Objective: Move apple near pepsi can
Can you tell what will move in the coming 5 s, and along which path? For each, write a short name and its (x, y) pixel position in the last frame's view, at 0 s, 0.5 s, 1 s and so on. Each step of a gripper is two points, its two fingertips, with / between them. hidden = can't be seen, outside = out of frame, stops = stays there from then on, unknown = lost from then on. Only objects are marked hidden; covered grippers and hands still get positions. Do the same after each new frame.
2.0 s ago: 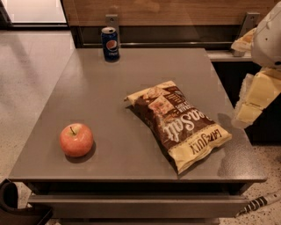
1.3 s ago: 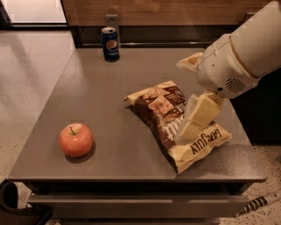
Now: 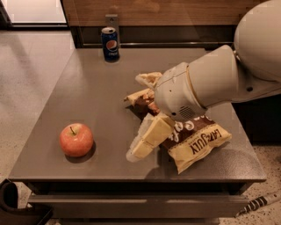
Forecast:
red apple: (76, 140) (76, 140) (76, 140) (76, 140) (75, 141) (74, 142) (76, 137) (80, 128) (84, 119) (105, 71) (119, 52)
robot gripper: (130, 158)/(137, 78) (110, 167)/(118, 87) (99, 174)/(108, 98) (88, 178)/(96, 104) (74, 169)/(80, 114) (63, 159)/(67, 123) (65, 153)/(69, 118) (70, 143)/(74, 109) (74, 134)/(78, 100) (95, 81)/(101, 52) (108, 58)/(117, 35)

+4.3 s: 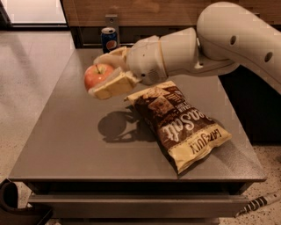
red apple: (100, 80) (115, 57) (127, 43) (134, 39) (137, 36) (136, 35) (131, 33) (131, 39) (131, 44) (129, 50) (126, 55)
robot gripper: (90, 92)/(94, 62) (104, 64)/(112, 39) (115, 45)/(127, 27) (121, 39)/(135, 25) (124, 35)/(140, 23) (123, 34)/(138, 22) (120, 34)/(133, 21) (120, 40)/(133, 26) (120, 47)/(132, 32) (119, 53)/(131, 38) (116, 57)/(127, 44)

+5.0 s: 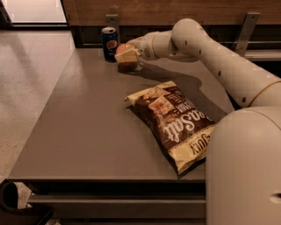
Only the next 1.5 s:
robot gripper: (116, 57)/(127, 44) (116, 59)/(128, 46) (115, 61)/(128, 48) (115, 63)/(128, 49)

